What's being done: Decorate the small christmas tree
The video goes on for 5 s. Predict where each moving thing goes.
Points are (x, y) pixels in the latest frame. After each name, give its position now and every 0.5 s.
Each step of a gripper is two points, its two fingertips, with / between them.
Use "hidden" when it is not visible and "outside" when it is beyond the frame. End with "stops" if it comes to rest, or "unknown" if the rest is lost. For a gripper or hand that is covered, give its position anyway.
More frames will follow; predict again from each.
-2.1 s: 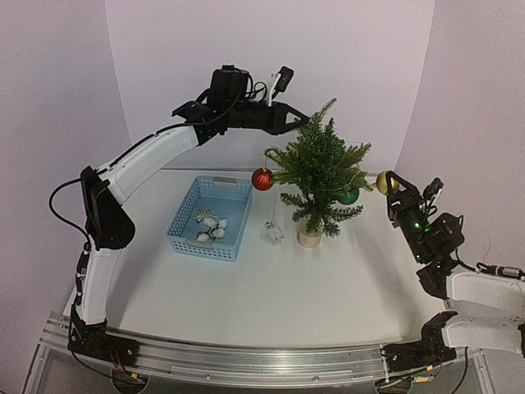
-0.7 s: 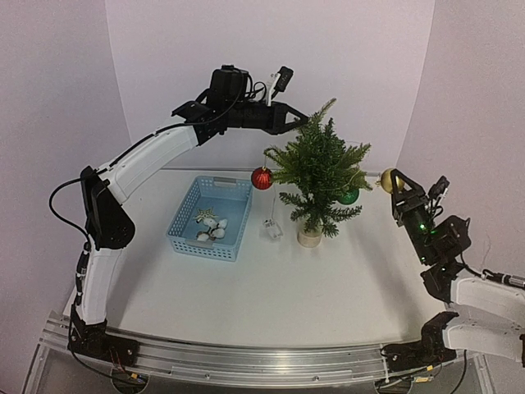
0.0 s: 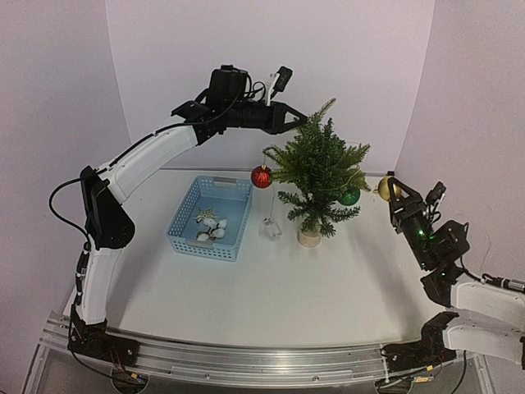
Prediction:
shiny gold ball ornament: (390, 189) (386, 189) (388, 186) (387, 184) (386, 177) (390, 175) (382, 178) (382, 177) (375, 185) (365, 195) (359, 204)
robot's right gripper: (391, 180)/(391, 189) (388, 180)/(388, 190) (391, 176)/(391, 186) (389, 176)/(389, 185) (388, 168)/(388, 178) (392, 166)/(391, 175) (383, 169)/(383, 179) (383, 167)/(383, 179) (382, 171)/(382, 184) (381, 170)/(380, 192) (381, 167)/(383, 189)

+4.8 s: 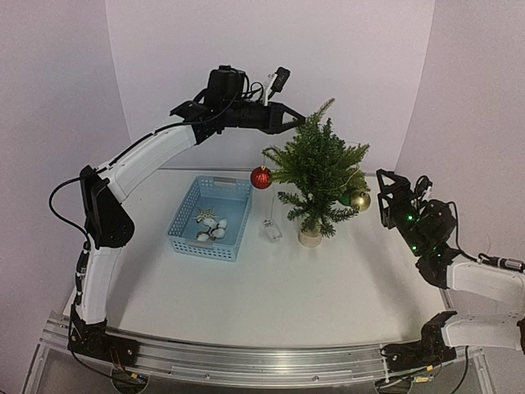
shiny gold ball ornament: (360, 200) (357, 208) (355, 213) stops
white cotton sprig: (212, 230) (212, 230) (212, 230) (212, 230) (212, 230) (212, 230) (213, 231) (213, 222) (225, 175) (282, 155) (321, 149)
robot's left gripper: (303, 121)/(303, 121) (300, 119)/(304, 121) (295, 122)/(307, 128) (284, 105)/(299, 117) (219, 97)/(232, 102) (201, 210)/(212, 218) (205, 232)/(212, 239) (211, 223)/(212, 223) (217, 162)/(218, 162) (272, 115)/(272, 116) (324, 135)/(325, 136)
robot's right gripper: (380, 171)/(381, 194) (387, 149)/(392, 171) (380, 147)/(391, 167) (380, 135)/(393, 154) (383, 133)/(398, 150) (387, 134)/(403, 152) (388, 138)/(405, 155) (391, 137)/(408, 154) (390, 137)/(407, 154) (385, 140)/(402, 157) (391, 138)/(408, 156)

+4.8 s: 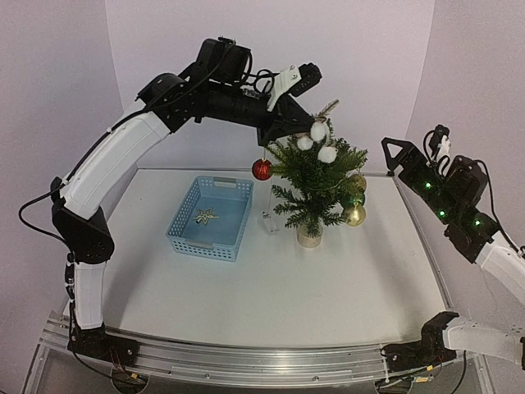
white cotton sprig: (317, 143) (327, 157) (329, 162) stops
robot's left gripper: (314, 125)/(315, 126) (329, 142)/(329, 143) (322, 148)/(326, 156) (316, 142)/(325, 163) (316, 129)/(328, 157) (303, 111)/(318, 143) (200, 145)/(209, 153) (196, 214)/(202, 218) (196, 217)/(202, 222) (198, 223)/(204, 227) (203, 223)/(204, 223)
robot's right gripper: (385, 140)/(402, 157) (395, 142)/(410, 159) (381, 145)/(397, 161) (376, 136)/(390, 151) (369, 132)/(383, 146) (370, 123)/(384, 138) (371, 122)/(386, 136) (373, 123)/(388, 137) (373, 125)/(388, 139) (375, 126)/(390, 140) (377, 127)/(392, 141)

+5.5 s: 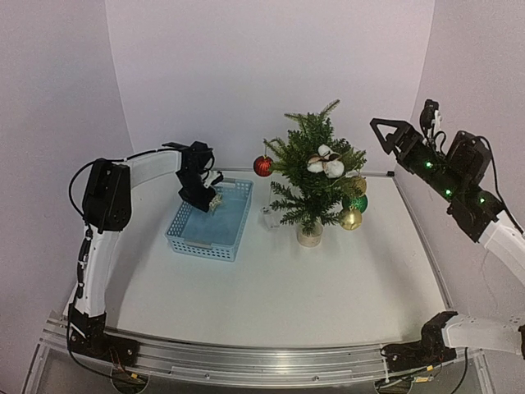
gold star topper: (213, 202) (230, 99) (250, 59) (267, 56) (269, 56) (304, 55) (344, 65) (331, 89) (329, 94) (329, 95) (326, 98)
robot's left gripper: (205, 210)/(206, 211) (206, 104)/(207, 105) (251, 72)/(252, 73) (258, 76)/(259, 77) (258, 75)/(260, 76) (260, 76)/(279, 98) (256, 118)/(274, 140) (282, 123)/(293, 139) (293, 132)/(300, 141) (297, 133)/(300, 136) (298, 134)/(299, 135)
robot's right gripper: (373, 122)/(388, 136) (342, 39)/(351, 56) (247, 70)/(267, 78) (258, 65)/(267, 68) (265, 62)/(265, 63) (308, 59)/(309, 59) (344, 72)/(344, 72) (334, 97)/(334, 97) (333, 100)/(333, 100) (331, 103)/(332, 103) (331, 104)/(331, 104)

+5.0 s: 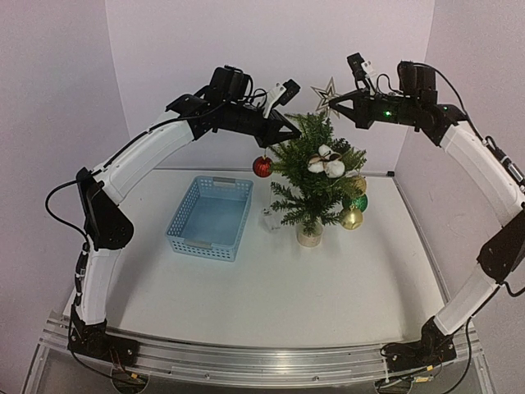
gold star topper: (326, 98) (328, 101) (329, 103) (329, 108) stops
robot's left gripper: (298, 134)/(299, 135) (298, 134)/(298, 134) (298, 134)/(298, 134) (298, 134)/(298, 134) (298, 134)/(298, 134) (296, 132)/(300, 137) (291, 131)/(300, 145) (239, 106)/(253, 118) (147, 205)/(159, 209) (160, 226)/(171, 230) (166, 230)/(178, 234)
robot's right gripper: (331, 104)/(331, 104) (332, 108)/(332, 108) (332, 113)/(332, 113) (331, 115)/(332, 115) (329, 124)/(335, 120) (332, 121)/(347, 113) (340, 118)/(357, 111) (350, 111)/(369, 107) (368, 120)/(390, 121) (373, 129)/(397, 133) (402, 146)/(430, 154)

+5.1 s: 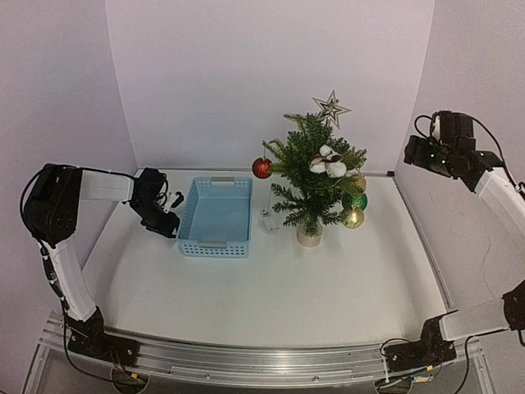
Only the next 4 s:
robot's left gripper: (167, 231)/(179, 236) (163, 224)/(175, 228) (170, 209)/(189, 217) (166, 215)/(183, 222) (164, 213)/(181, 222) (165, 214)/(182, 222) (172, 214)/(189, 222) (169, 216)/(187, 225) (136, 189)/(159, 193)
robot's right gripper: (406, 150)/(433, 159) (407, 198)/(431, 207) (403, 197)/(426, 205) (403, 193)/(426, 201) (403, 193)/(426, 201) (402, 195)/(425, 203) (401, 197)/(424, 204) (401, 197)/(424, 204) (394, 219)/(417, 223)

